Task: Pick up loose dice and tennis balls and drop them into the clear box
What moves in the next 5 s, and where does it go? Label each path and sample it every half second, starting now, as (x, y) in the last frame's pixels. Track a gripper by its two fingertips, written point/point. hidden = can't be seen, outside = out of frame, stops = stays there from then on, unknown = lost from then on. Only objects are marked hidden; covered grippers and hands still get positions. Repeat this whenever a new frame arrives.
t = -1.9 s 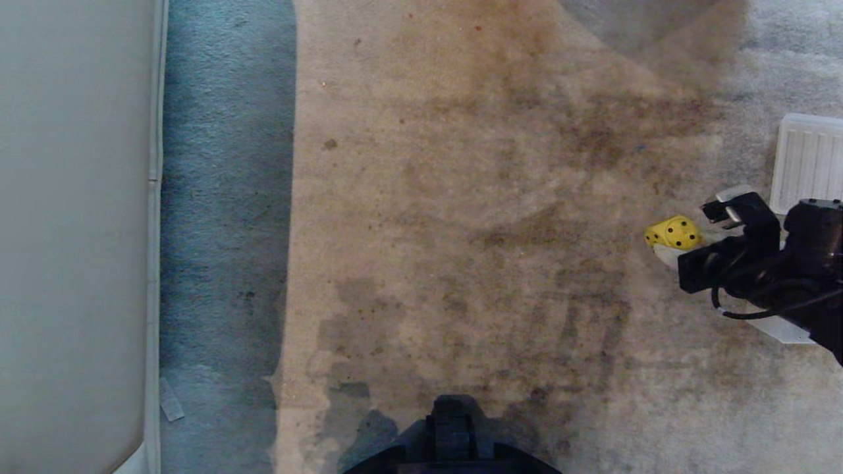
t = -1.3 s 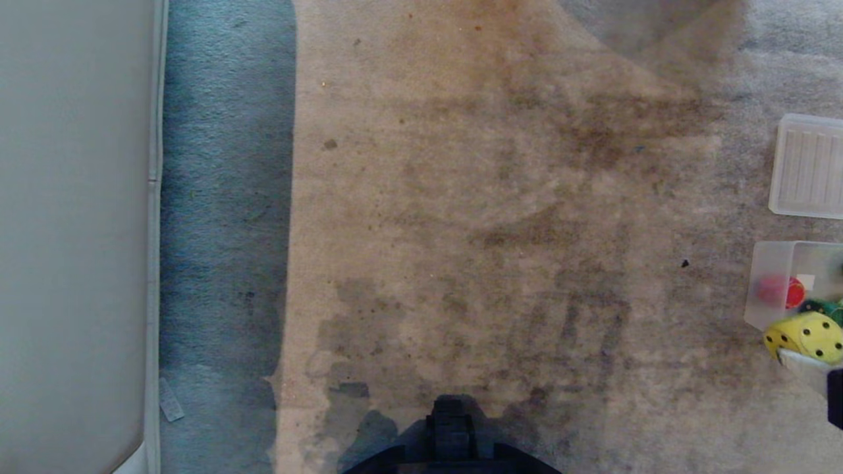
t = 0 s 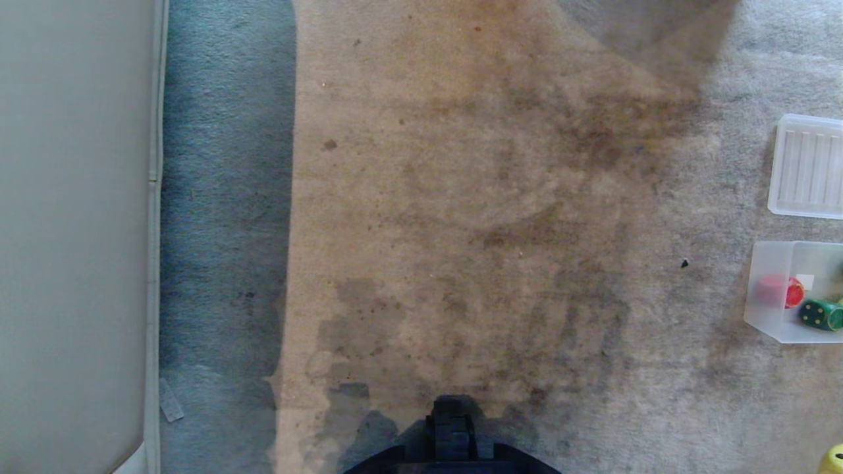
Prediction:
yellow die with black pips: (842, 469) (842, 469) (842, 469) (842, 470) (842, 470) (842, 470) (842, 470) (785, 332) (717, 173) (643, 127) (574, 123)
robot's right gripper: outside outside outside outside outside outside outside outside (701, 166)/(733, 175) (632, 128)/(656, 134) (606, 126)/(642, 134)

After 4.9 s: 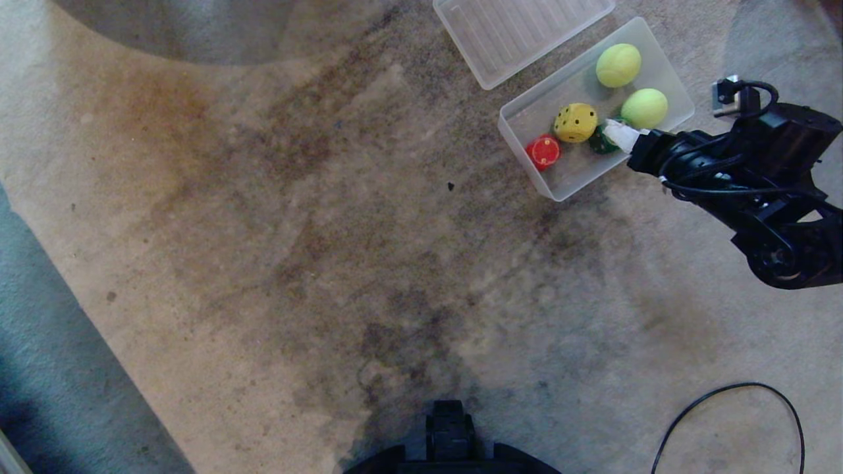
yellow die with black pips: (574, 122) (571, 124) (570, 124) (570, 124) (570, 124) (587, 127) (663, 164) (771, 231) (818, 285) (817, 290) (817, 302)
robot's right gripper: (607, 122)/(643, 130) (634, 159)/(670, 168) (780, 318)/(781, 318) outside outside stops

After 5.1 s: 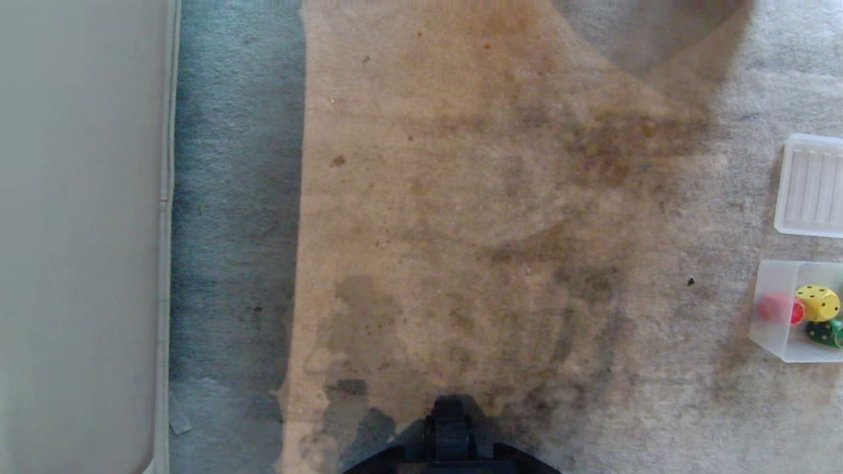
yellow die with black pips: (817, 304) (811, 349) (809, 378) (808, 372) (798, 346) (787, 321) (790, 310) (799, 307) (809, 305) (789, 310) (765, 319)

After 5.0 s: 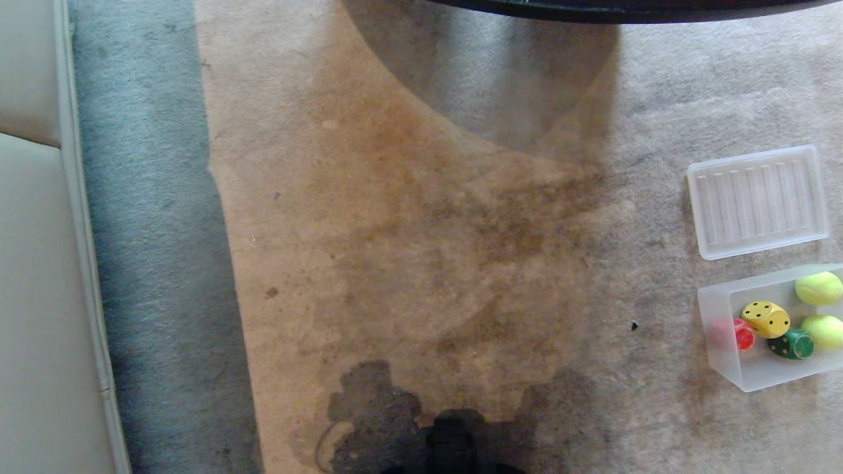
yellow die with black pips: (765, 319) (746, 330) (731, 342) (716, 353) (709, 364) (702, 372) (709, 397) (718, 424) (727, 452) (730, 473) (709, 473)
wooden die with black pips: hidden hidden hidden (576, 8) (560, 36) (546, 64) (550, 87) (558, 115) (567, 147) (571, 177) (557, 199)

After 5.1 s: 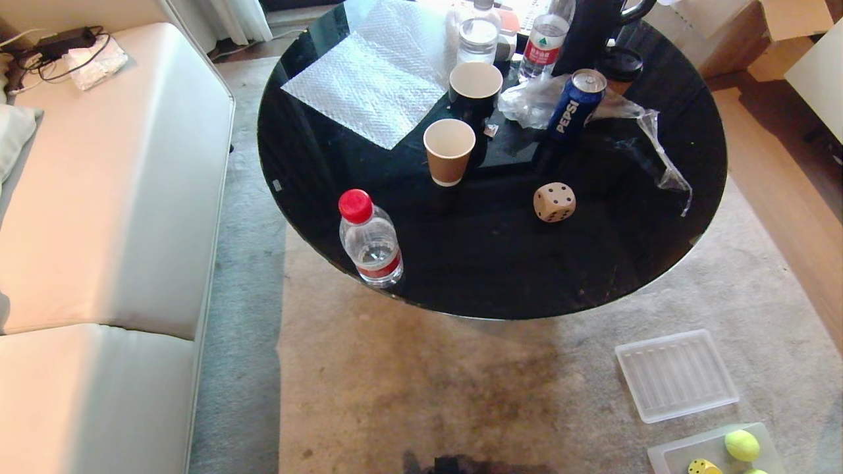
wooden die with black pips: (555, 201) (548, 215) (548, 215) (548, 215) (548, 215) (548, 218) (555, 249) (562, 284) (565, 298) stops
robot's right gripper: outside outside outside outside outside outside outside outside outside outside (757, 307)/(759, 307)

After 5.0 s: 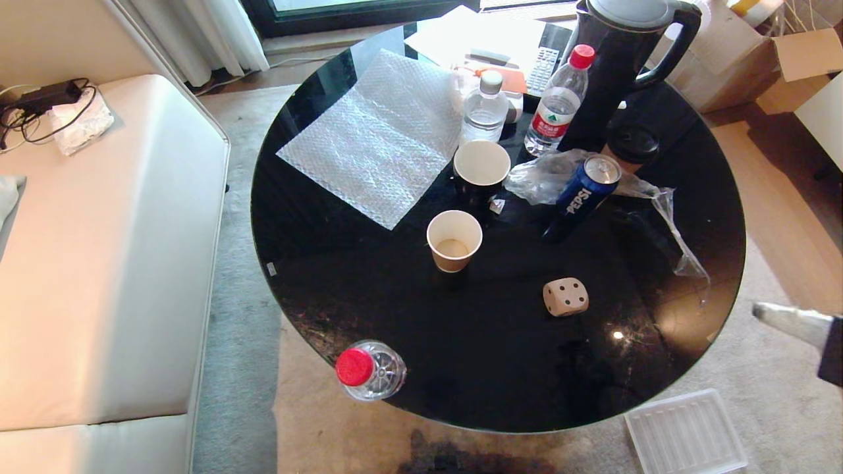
wooden die with black pips: (565, 298) (565, 298) (565, 298) (565, 298) (565, 298) (565, 298) (566, 297) (577, 294) (677, 324) (764, 365) hidden
robot's right gripper: (757, 307)/(759, 307) (610, 257)/(611, 256) (560, 275)/(589, 264) (556, 299)/(597, 279) (542, 283)/(589, 264) (540, 293)/(589, 272) (542, 299)/(588, 278) (556, 295)/(581, 283) (631, 308)/(663, 295) (805, 425)/outside outside

